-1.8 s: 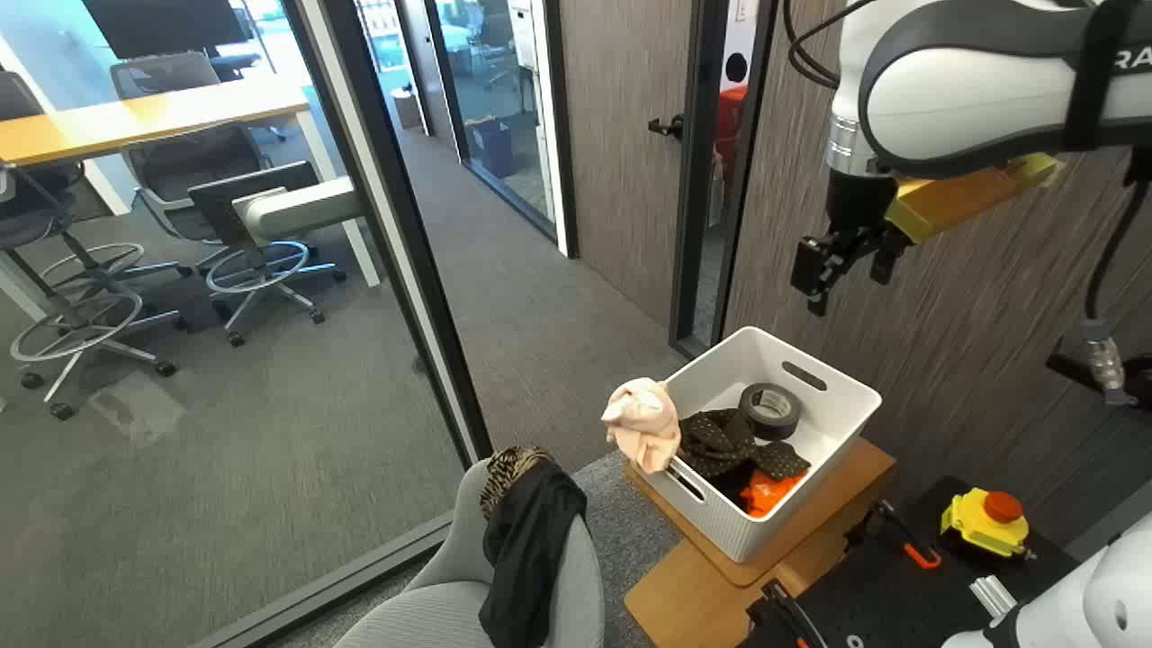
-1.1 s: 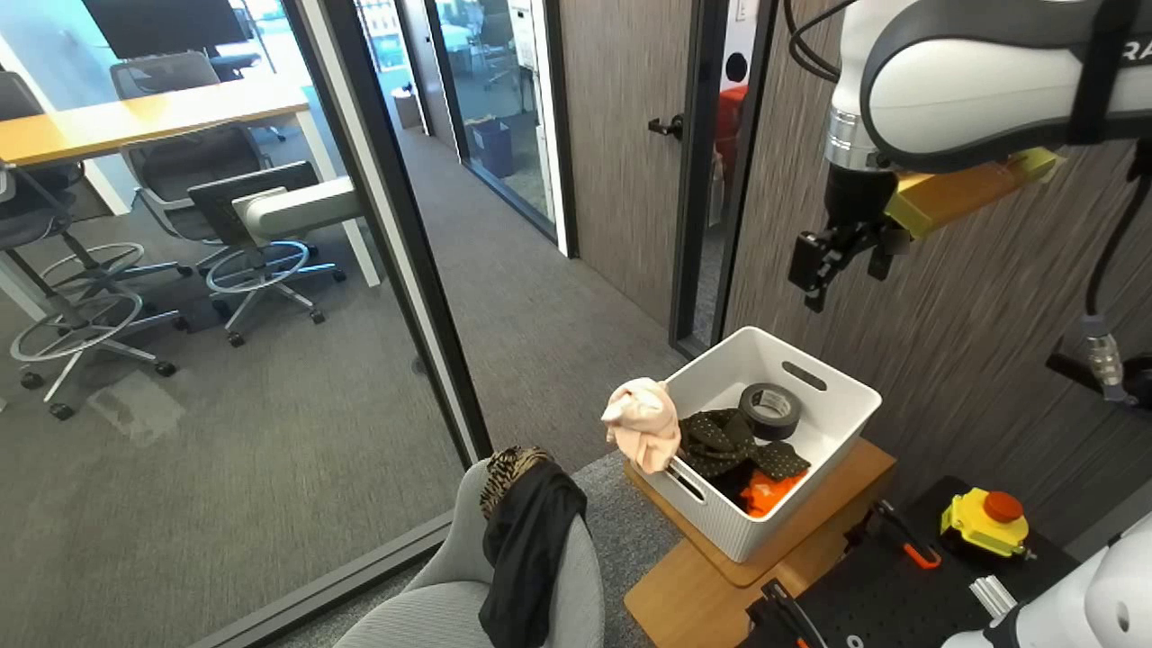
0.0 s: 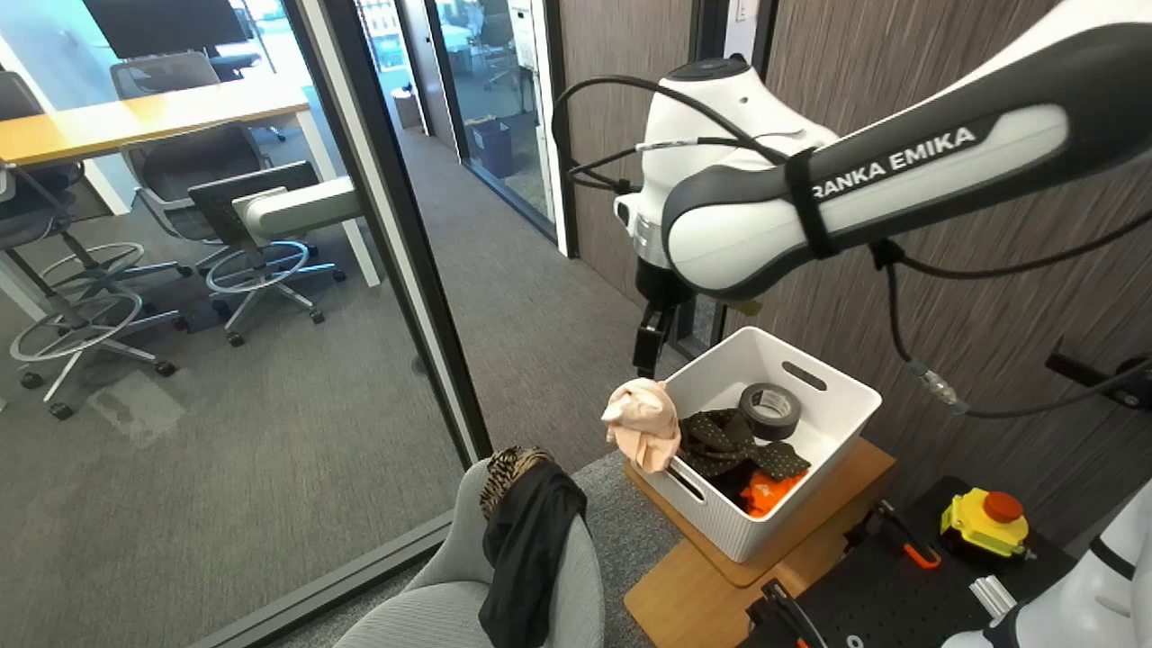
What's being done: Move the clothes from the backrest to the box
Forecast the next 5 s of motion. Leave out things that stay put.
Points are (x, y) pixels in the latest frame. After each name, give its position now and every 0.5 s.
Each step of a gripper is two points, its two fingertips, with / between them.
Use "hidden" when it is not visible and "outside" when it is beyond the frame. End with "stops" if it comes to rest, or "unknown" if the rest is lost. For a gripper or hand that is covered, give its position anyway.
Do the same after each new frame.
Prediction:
gripper: (662, 330)/(646, 374) (587, 385)/(590, 430) (532, 455)/(555, 500) (512, 527)/(554, 563) (502, 543)/(543, 572) (498, 526)/(535, 553) (514, 527)/(551, 550) (515, 527)/(552, 550) (520, 529)/(548, 547) (530, 536)/(537, 540) (533, 535)/(539, 539)

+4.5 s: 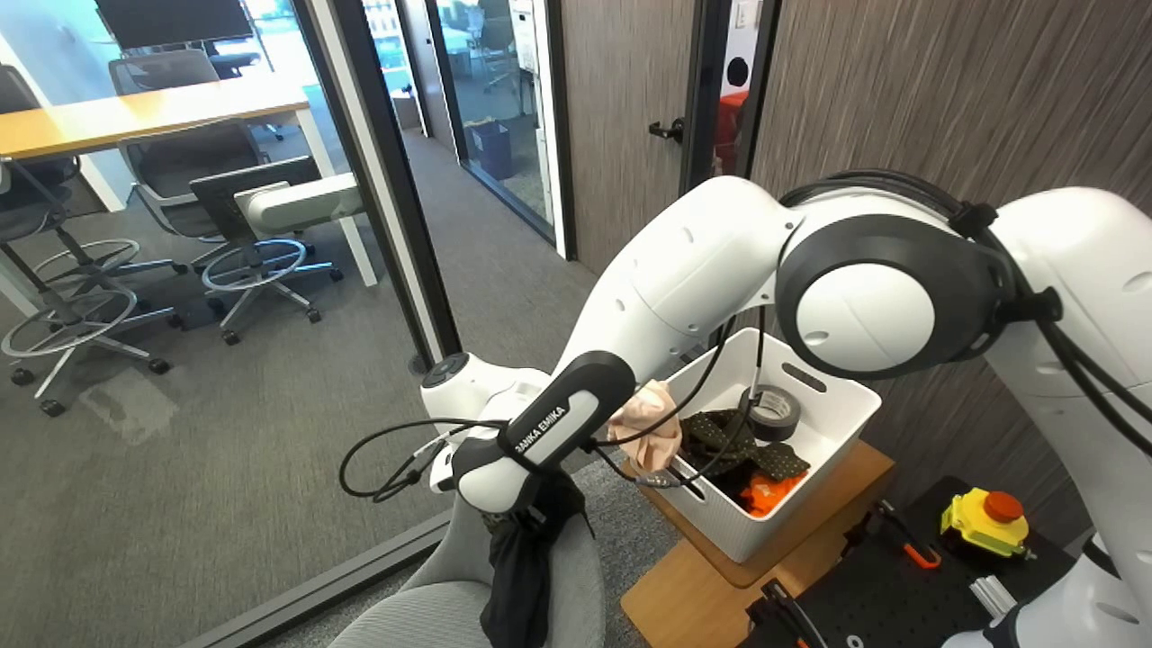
black garment: (527, 547) (541, 526) (554, 504) (578, 459) (620, 368) (706, 288) (787, 263) (787, 342) (757, 385) (749, 416) (749, 424)
tiger-print garment: (517, 490) (521, 488) (526, 486) (543, 473) (583, 441) (680, 391) (754, 387) (756, 427) (750, 444) (743, 450) (742, 450)
gripper: (531, 536)/(537, 540) (533, 535)/(539, 538) (548, 508)/(553, 511) (593, 420)/(596, 421) (633, 324)/(636, 326) (727, 251)/(728, 253) (806, 232)/(805, 234) (802, 310)/(799, 313) (763, 359)/(760, 361) (741, 406)/(738, 407) (738, 418)/(735, 419)

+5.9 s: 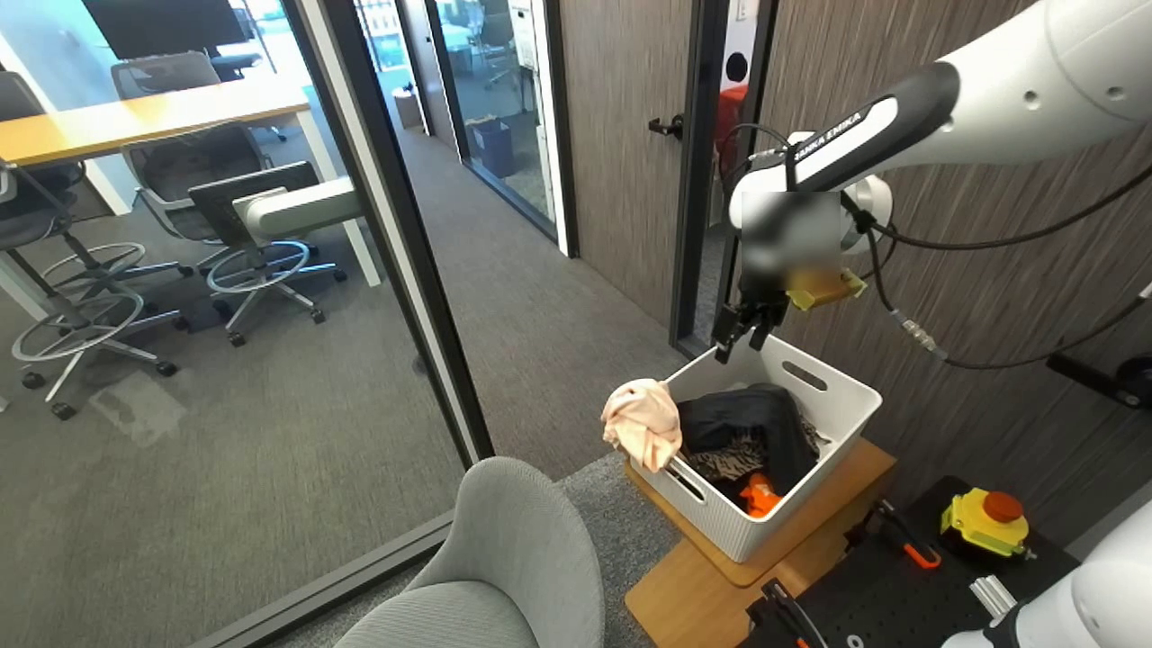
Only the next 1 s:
gripper: (754, 349)/(723, 362) (795, 315)/(755, 336) (866, 311)/(825, 338)

